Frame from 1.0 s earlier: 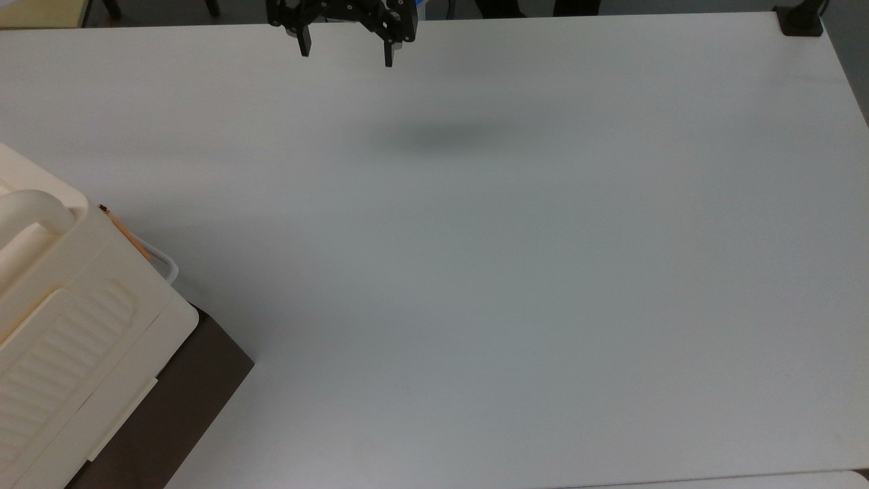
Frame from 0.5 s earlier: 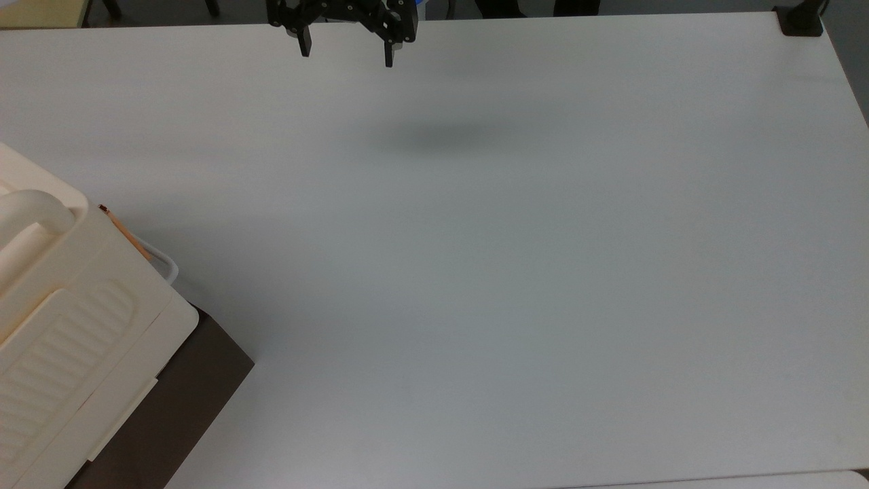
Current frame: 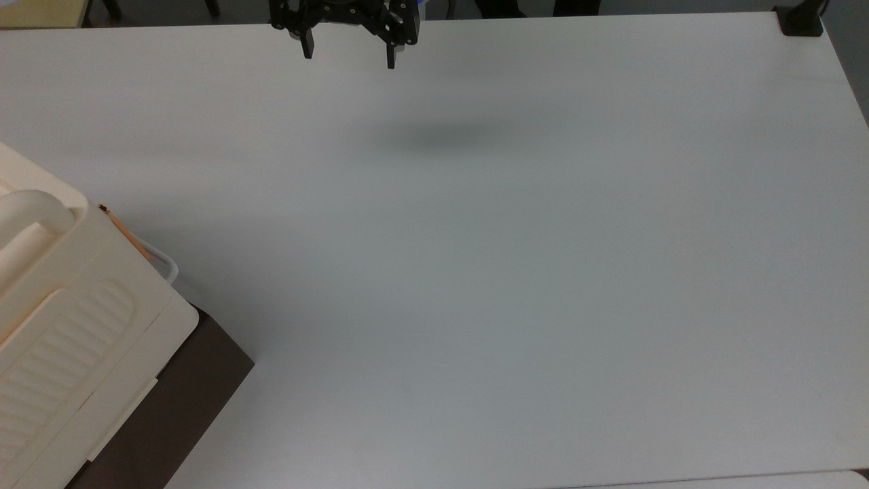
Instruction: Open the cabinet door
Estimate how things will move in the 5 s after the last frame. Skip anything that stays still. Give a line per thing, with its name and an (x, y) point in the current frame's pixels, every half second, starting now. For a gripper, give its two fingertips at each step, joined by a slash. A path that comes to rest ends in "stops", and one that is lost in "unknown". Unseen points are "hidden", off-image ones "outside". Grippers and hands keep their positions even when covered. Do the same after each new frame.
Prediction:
cream cabinet door: (49, 186) (49, 186) (49, 186) (49, 186) (49, 186) (49, 186) (49, 186) (49, 186) (51, 184) (66, 160) (77, 133)
gripper: (316, 54)/(391, 63) (310, 49)/(385, 63) (223, 90)/(294, 120) (144, 117)/(214, 153) (119, 169)/(189, 205) (92, 189)/(155, 226) (84, 208)/(133, 238) (102, 222)/(122, 234) (113, 221)/(124, 228) (148, 173)/(160, 182) (173, 72)/(236, 107)

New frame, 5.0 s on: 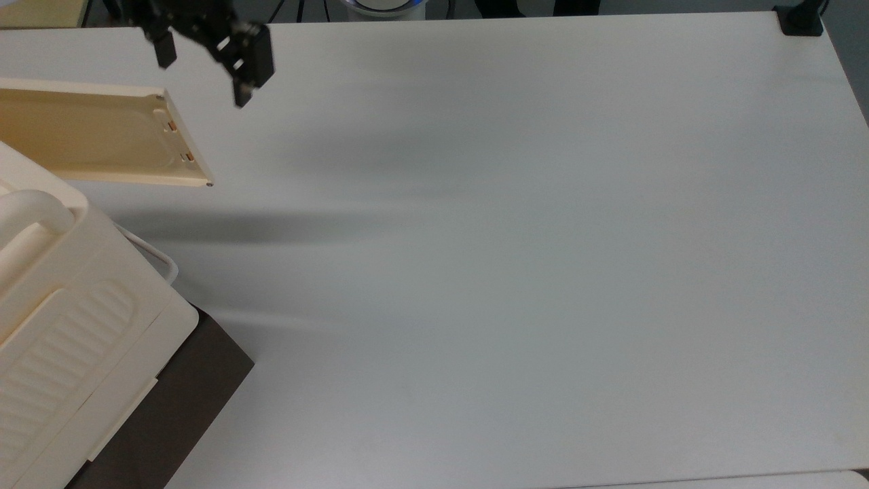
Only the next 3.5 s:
cream cabinet door: (77, 130) (80, 119) (77, 108) (65, 79) (11, 52) (13, 49) (38, 55) (42, 57)
gripper: (175, 64)/(242, 100) (164, 11)/(250, 43) (129, 85)/(211, 119) (101, 95)/(180, 129) (97, 64)/(178, 92) (159, 73)/(237, 95) (268, 74)/(345, 88) (302, 61)/(378, 74)

